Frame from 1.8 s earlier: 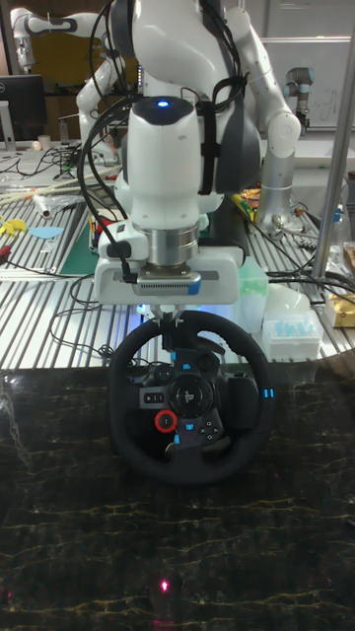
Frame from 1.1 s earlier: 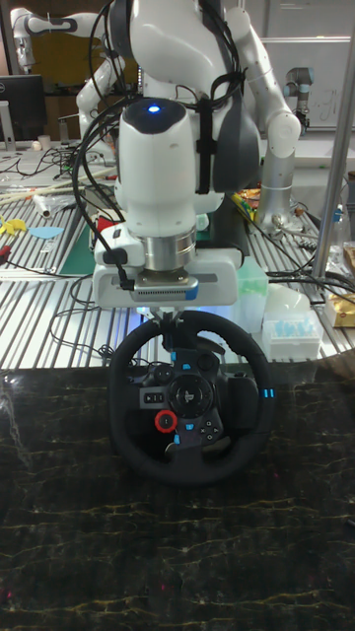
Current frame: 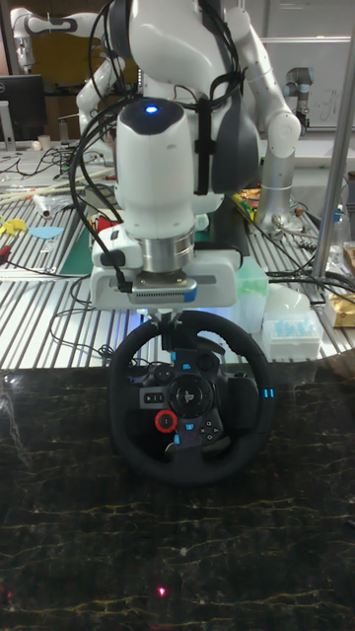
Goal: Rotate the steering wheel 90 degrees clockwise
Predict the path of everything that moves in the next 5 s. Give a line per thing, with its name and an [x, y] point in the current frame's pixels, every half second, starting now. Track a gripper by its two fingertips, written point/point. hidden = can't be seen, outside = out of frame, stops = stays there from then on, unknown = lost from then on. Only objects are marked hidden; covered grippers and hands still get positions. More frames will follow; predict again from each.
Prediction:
robot gripper: [164, 350]/[170, 350] [160, 365]/[167, 365] [158, 377]/[164, 377] [157, 380]/[163, 380] [156, 383]/[162, 383] [156, 384]/[162, 384] [158, 385]/[164, 385] [159, 385]/[165, 385] [161, 393]/[167, 393] [161, 403]/[167, 403] [160, 417]/[166, 417]

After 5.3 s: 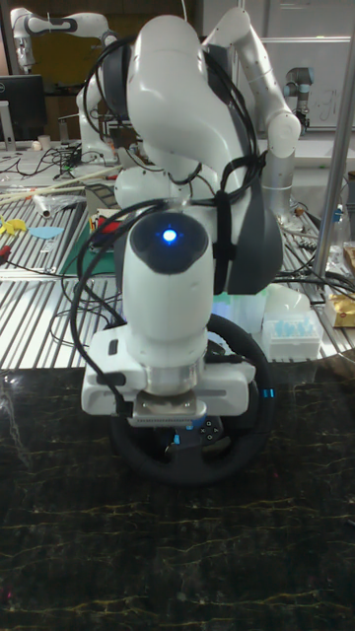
robot gripper: [159, 426]/[165, 426] [151, 420]/[157, 421] [142, 414]/[148, 415] [139, 412]/[145, 413] [138, 408]/[144, 409] [137, 404]/[143, 405] [136, 400]/[143, 401] [138, 392]/[144, 393] [139, 384]/[145, 384] [142, 374]/[148, 375] [148, 364]/[154, 365]

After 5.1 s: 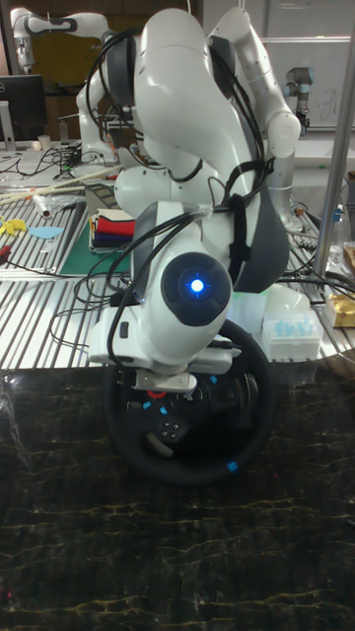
robot gripper: [149, 362]/[155, 363] [156, 355]/[162, 356] [160, 353]/[166, 353] [164, 350]/[170, 351] [166, 349]/[172, 350] [168, 348]/[174, 349] stops

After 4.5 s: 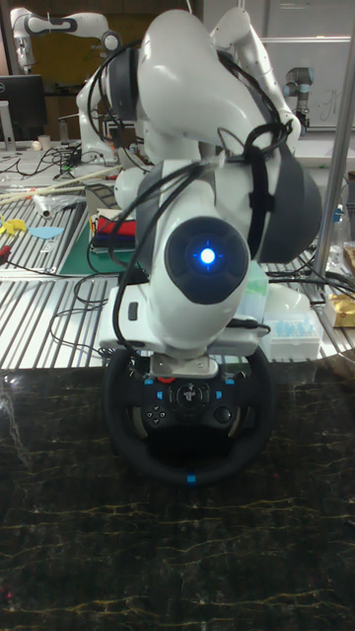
robot gripper: [169, 348]/[176, 348] [169, 347]/[176, 348] [170, 347]/[176, 347] [172, 350]/[179, 351] [173, 353]/[180, 354] [174, 355]/[180, 356] [176, 353]/[183, 353] [181, 347]/[188, 347] [185, 343]/[191, 343] stops

